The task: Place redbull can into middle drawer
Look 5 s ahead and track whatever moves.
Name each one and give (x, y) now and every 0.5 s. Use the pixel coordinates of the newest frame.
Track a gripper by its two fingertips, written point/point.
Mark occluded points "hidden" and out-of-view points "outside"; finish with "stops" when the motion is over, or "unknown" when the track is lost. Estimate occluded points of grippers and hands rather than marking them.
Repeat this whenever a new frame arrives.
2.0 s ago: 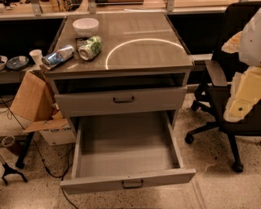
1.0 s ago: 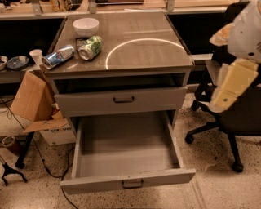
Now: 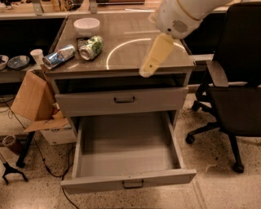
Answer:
robot gripper with yellow fingers: (145, 74)/(149, 19) (111, 68)/(125, 16) (98, 66)/(115, 15) (95, 65)/(113, 14) (88, 67)/(104, 14) (80, 67)/(91, 13) (77, 69)/(77, 9) (76, 68)/(69, 7) (73, 68)/(57, 8) (69, 68)/(45, 9) (67, 68)/(37, 11)

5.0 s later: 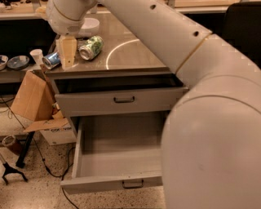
robot gripper with yellow fingers: (67, 68)/(37, 11) (62, 67)/(24, 15) (58, 69)/(18, 17) (48, 70)/(7, 20) (42, 71)/(2, 22) (44, 70)/(3, 28) (51, 70)/(11, 31) (59, 71)/(22, 35) (67, 73)/(33, 38) (72, 70)/(38, 36) (72, 67)/(38, 33)

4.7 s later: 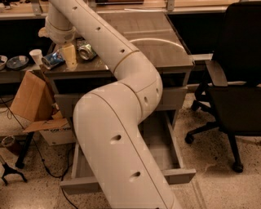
robot gripper with yellow fingers: (72, 68)/(39, 34) (71, 67)/(37, 32) (68, 66)/(35, 33) (65, 66)/(35, 36) (63, 66)/(37, 39) (62, 66)/(39, 44) (60, 67)/(42, 49) (59, 67)/(41, 51) (57, 66)/(42, 52) stops

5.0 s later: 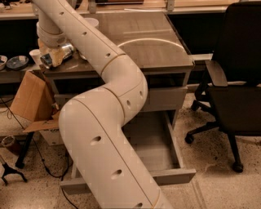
blue and silver Red Bull can: (57, 56) (60, 49) (59, 44) (55, 39) (53, 36) (53, 36) (57, 43) (64, 50) (70, 56) (80, 69) (88, 81)
robot gripper with yellow fingers: (56, 65)/(44, 53) (59, 59)/(46, 46) (58, 53)/(45, 40) (54, 49)/(41, 34) (52, 46)/(39, 29) (52, 46)/(39, 29) (57, 53)/(44, 35) (64, 60)/(51, 41) (71, 67)/(56, 48) (79, 78)/(67, 60) (87, 89)/(77, 71)

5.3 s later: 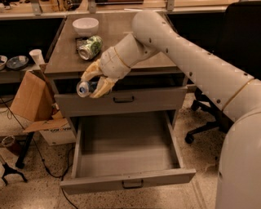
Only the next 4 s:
blue and silver Red Bull can: (94, 89) (102, 104) (106, 114) (108, 125) (107, 137) (104, 147) (96, 153) (91, 156) (90, 158)
robot gripper with yellow fingers: (92, 96)/(83, 79) (100, 111)/(93, 95) (104, 120)/(97, 105) (106, 130)/(100, 116) (104, 142)/(98, 128) (100, 152)/(95, 138) (92, 157)/(88, 143) (85, 161)/(82, 147) (84, 162)/(81, 148)

